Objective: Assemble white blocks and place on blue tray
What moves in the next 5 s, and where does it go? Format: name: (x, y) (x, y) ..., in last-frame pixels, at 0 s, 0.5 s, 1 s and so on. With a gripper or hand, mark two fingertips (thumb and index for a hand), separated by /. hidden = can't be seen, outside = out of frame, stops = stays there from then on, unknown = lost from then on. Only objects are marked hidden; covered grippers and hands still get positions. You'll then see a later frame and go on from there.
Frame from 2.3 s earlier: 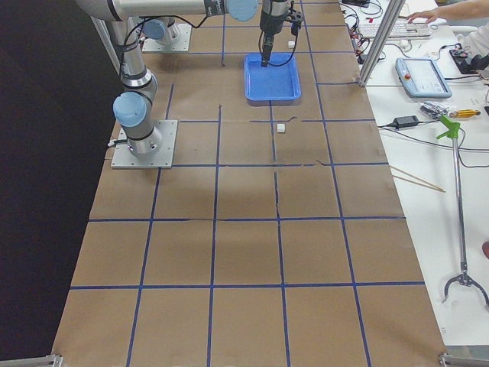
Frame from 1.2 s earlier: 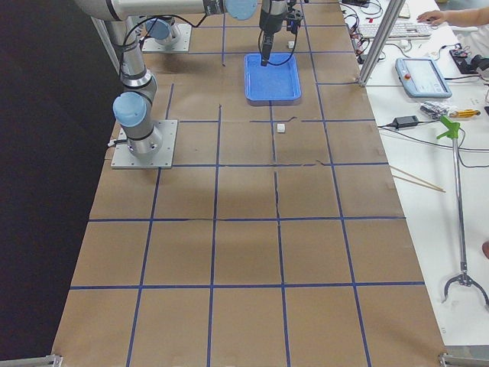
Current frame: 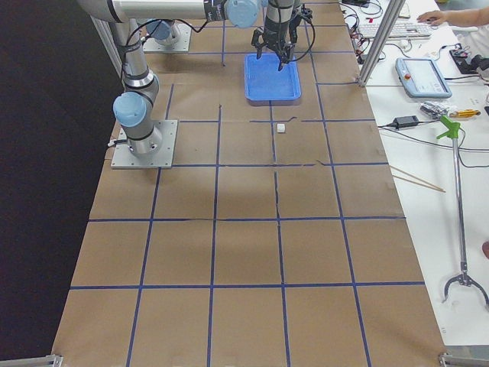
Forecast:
small white block: (281, 128) (281, 128) (281, 128) (281, 128) hidden hidden hidden hidden hidden hidden (286, 109)
small white block: hidden hidden hidden (272, 57) (271, 64) (270, 71) (269, 75) (269, 75) (268, 76) hidden hidden
robot's left gripper: (291, 43)/(293, 47) (290, 37)/(291, 41) (279, 45)/(278, 49) (273, 58)/(268, 61) (274, 72)/(267, 72) (272, 77)/(266, 77) (271, 77)/(265, 77) (271, 77)/(264, 77) (275, 74)/(261, 74) (276, 52)/(258, 52) (268, 19)/(249, 18)
robot's right gripper: (259, 59)/(279, 70) (262, 74)/(285, 78) (261, 96)/(282, 98) (265, 113)/(285, 114) (271, 125)/(290, 124) (271, 129)/(290, 128) (274, 131)/(289, 131) (276, 129)/(289, 129) (279, 128)/(286, 128) (282, 125)/(289, 125) (282, 105)/(289, 104)

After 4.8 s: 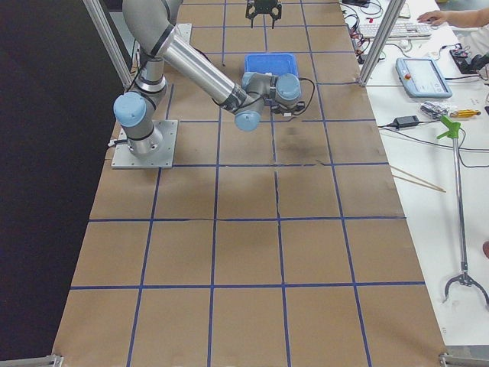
small white block: (287, 114) (282, 98) (277, 82) (274, 79) (272, 81) stops
human hand: (430, 24)/(417, 20) (429, 22)/(417, 17) (427, 20)/(417, 15) (432, 16)/(423, 10) (440, 12)/(433, 5) (450, 11)/(443, 9) (460, 12)/(454, 16) (467, 15)/(463, 23) (471, 20)/(467, 28) (475, 24)/(471, 32) (474, 23)/(468, 30)
robot's left gripper: (271, 30)/(252, 29) (265, 1)/(246, 3) outside outside outside outside stops
robot's right gripper: (283, 114)/(291, 113) (276, 89)/(283, 88) (272, 77)/(279, 76) (270, 80)/(277, 80) (268, 82)/(275, 82) stops

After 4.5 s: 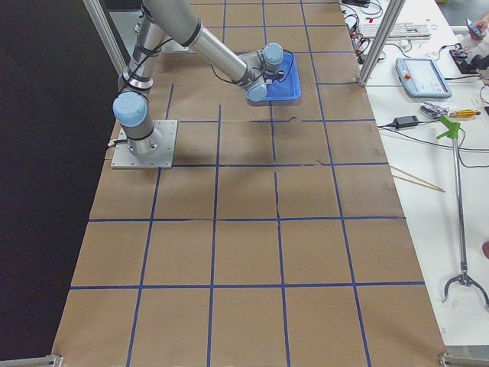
robot's right gripper: (265, 81)/(272, 81) (265, 82)/(272, 82) (266, 82)/(272, 82) (265, 82)/(272, 82) (265, 82)/(272, 82) (265, 82)/(272, 82) (264, 82)/(274, 82) (264, 79)/(280, 78) (269, 71)/(287, 74) (270, 66)/(286, 75) (264, 57)/(272, 72)

